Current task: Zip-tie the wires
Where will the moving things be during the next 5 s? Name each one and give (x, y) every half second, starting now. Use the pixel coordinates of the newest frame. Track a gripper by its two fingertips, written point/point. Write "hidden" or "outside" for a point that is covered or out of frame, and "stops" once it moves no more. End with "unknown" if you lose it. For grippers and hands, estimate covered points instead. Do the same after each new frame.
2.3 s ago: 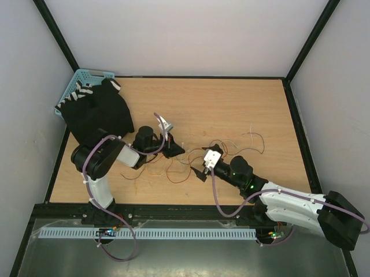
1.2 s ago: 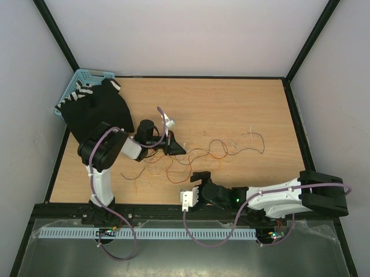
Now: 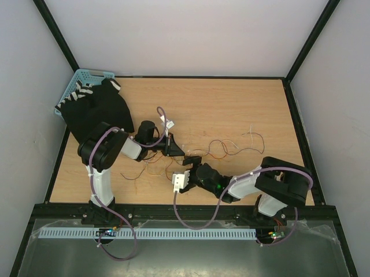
robot's right gripper: (182, 174)/(184, 157) (179, 164)/(183, 147) (181, 165)/(184, 147) (182, 165)/(184, 148) (181, 167)/(183, 150) (180, 167)/(182, 150) (180, 170)/(181, 153) (180, 168)/(181, 152) (175, 172)/(175, 157) (170, 177)/(170, 162) (171, 175)/(171, 168)

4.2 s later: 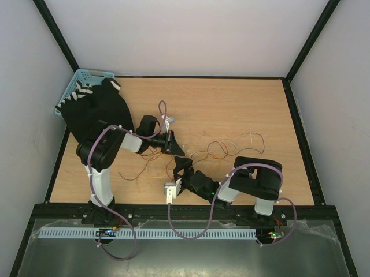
robot's right gripper: (174, 174)/(174, 158) (170, 177)/(170, 163) (170, 174)/(170, 171) (168, 168)/(168, 168) (170, 171)/(170, 170) (172, 186)/(172, 167) (172, 183)/(173, 163) (175, 181)/(174, 164) (177, 171)/(175, 156) (174, 171)/(172, 158) (174, 173)/(172, 165)

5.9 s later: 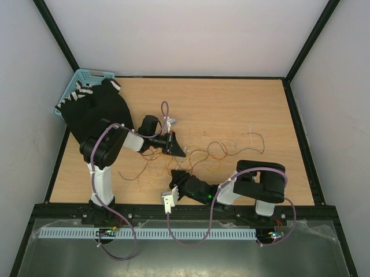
robot's right gripper: (172, 176)/(171, 171) (170, 178)/(169, 174) (168, 176)/(168, 176) (172, 173)/(172, 173) (180, 169)/(180, 169) (180, 172)/(180, 172) (181, 173)/(181, 173) stops

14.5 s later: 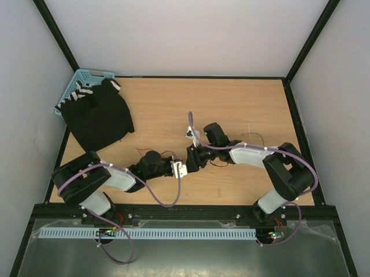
robot's right gripper: (183, 172)/(186, 169) (180, 159)/(184, 156) (180, 157)/(182, 156) (181, 158)/(183, 157) (180, 159)/(182, 158) (180, 160)/(181, 159) (180, 158)/(180, 158) (180, 156)/(180, 156) (181, 149)/(181, 149) (180, 149)/(183, 147) (181, 158)/(184, 157)

